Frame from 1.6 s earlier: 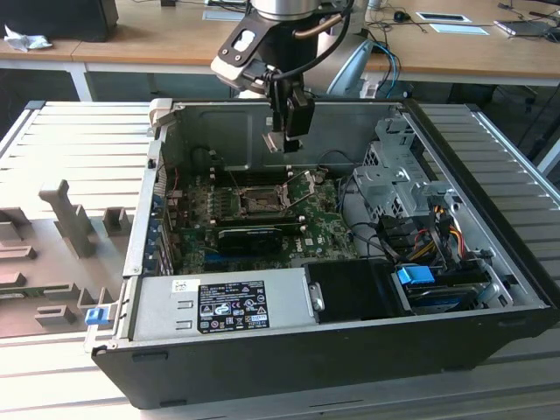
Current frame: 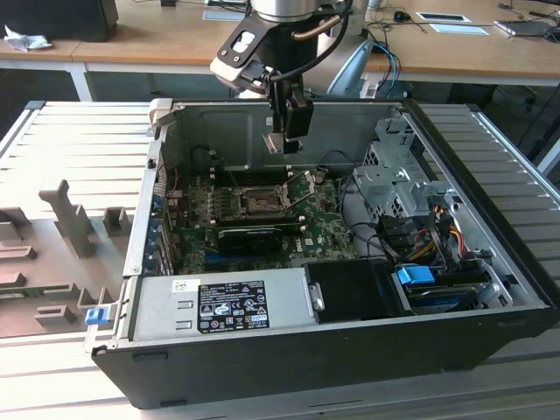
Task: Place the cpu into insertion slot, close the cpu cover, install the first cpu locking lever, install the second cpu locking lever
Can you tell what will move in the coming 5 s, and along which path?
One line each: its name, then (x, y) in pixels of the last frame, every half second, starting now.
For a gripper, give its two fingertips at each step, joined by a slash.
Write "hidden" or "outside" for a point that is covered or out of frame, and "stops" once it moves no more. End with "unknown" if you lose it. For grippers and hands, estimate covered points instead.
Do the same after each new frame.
square silver CPU: (283, 143) (283, 144) (283, 145) (283, 146) (283, 146) (282, 147) (282, 149) (282, 150) (282, 154) (281, 159) (279, 165)
gripper: (292, 160)/(283, 142) (292, 161)/(283, 142) (291, 162)/(284, 144) (290, 164)/(285, 145) (290, 165)/(285, 146) (290, 166)/(285, 147) (289, 168)/(284, 149) (288, 169)/(285, 150) (288, 172)/(285, 153) (287, 177)/(284, 158) (285, 184)/(280, 165)

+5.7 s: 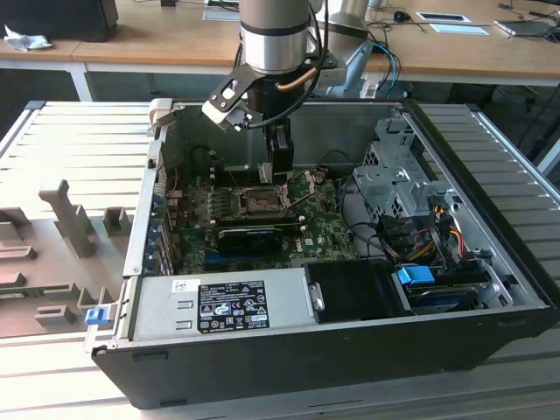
square silver CPU: (276, 171) (272, 177) (268, 183) (265, 190) (264, 193) (263, 194) (262, 196) stops
gripper: (282, 191)/(277, 172) (279, 196)/(275, 177) (273, 201)/(269, 182) (270, 211)/(266, 192) (268, 211)/(265, 193) (268, 213)/(265, 195) (267, 214)/(265, 196) stops

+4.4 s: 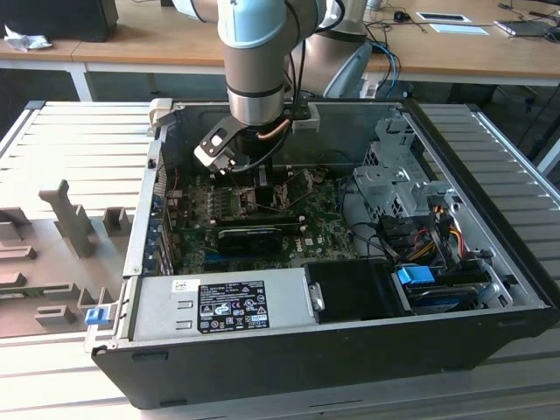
gripper: (267, 218)/(264, 199) (267, 219)/(264, 198) (267, 218)/(264, 197) (267, 216)/(264, 195) (267, 213)/(265, 198) (266, 207)/(266, 204) (266, 204)/(266, 204) (266, 203)/(266, 203) stops

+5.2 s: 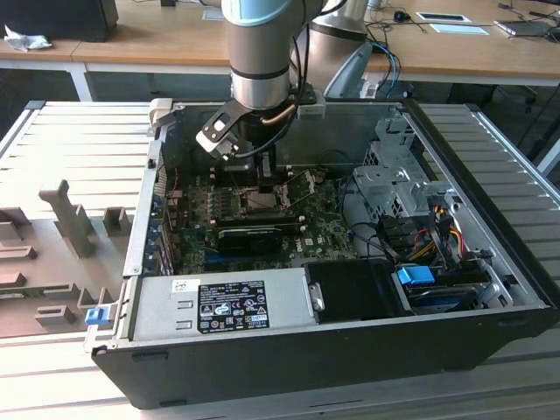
gripper: (269, 199)/(269, 199) (269, 198)/(269, 198) (270, 198)/(270, 198) (270, 193)/(270, 193) (271, 189)/(271, 189) (275, 189)/(275, 188) (275, 186)/(275, 186) (277, 183)/(277, 183) (281, 183)/(281, 182) (281, 178)/(281, 178) (285, 177)/(285, 177)

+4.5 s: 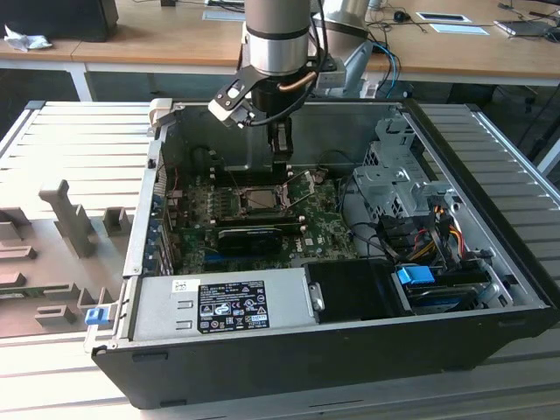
gripper: (281, 178)/(281, 178) (285, 177)/(285, 177) (296, 176)/(296, 176) (305, 176)/(305, 176) (312, 180)/(312, 180) (321, 182)/(321, 182) (328, 183)/(328, 183) (327, 187)/(327, 187) (323, 187)/(323, 187) stops

